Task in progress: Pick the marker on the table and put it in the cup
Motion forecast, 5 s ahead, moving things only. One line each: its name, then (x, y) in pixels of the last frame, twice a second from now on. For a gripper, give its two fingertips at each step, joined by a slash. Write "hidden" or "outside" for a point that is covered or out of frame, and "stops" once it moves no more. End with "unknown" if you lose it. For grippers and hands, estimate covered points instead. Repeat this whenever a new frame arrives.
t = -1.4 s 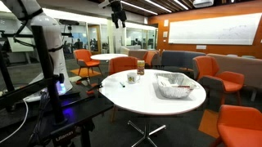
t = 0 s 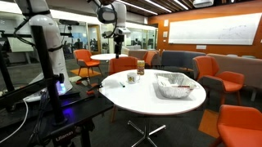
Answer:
white marker with green cap: (122, 85) (122, 85) (122, 85) (122, 85) (122, 85) (122, 85) (122, 85) (122, 85) (123, 81) (128, 73) (132, 64)
gripper: (118, 58)/(120, 55) (120, 69)/(126, 64) (120, 74)/(128, 70) (118, 79)/(126, 76) (119, 83)/(128, 81) (118, 86)/(126, 83) (121, 86)/(125, 85) (121, 86)/(123, 86) (124, 82)/(126, 82) (129, 74)/(131, 73) (134, 64)/(135, 63)

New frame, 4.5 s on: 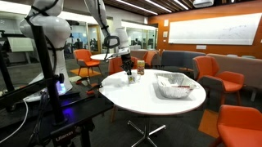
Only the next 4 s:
white marker with green cap: (128, 74) (132, 65) (133, 62) (134, 64) (136, 66) (135, 69) (134, 72) (134, 76) (134, 76)
gripper: (129, 75)/(130, 74) (134, 64)/(135, 63) (134, 61)/(135, 60) (135, 60)/(136, 60) (136, 62)/(137, 62) (135, 66)/(136, 66) (133, 66)/(136, 66) (131, 64)/(136, 63) (130, 61)/(134, 60)

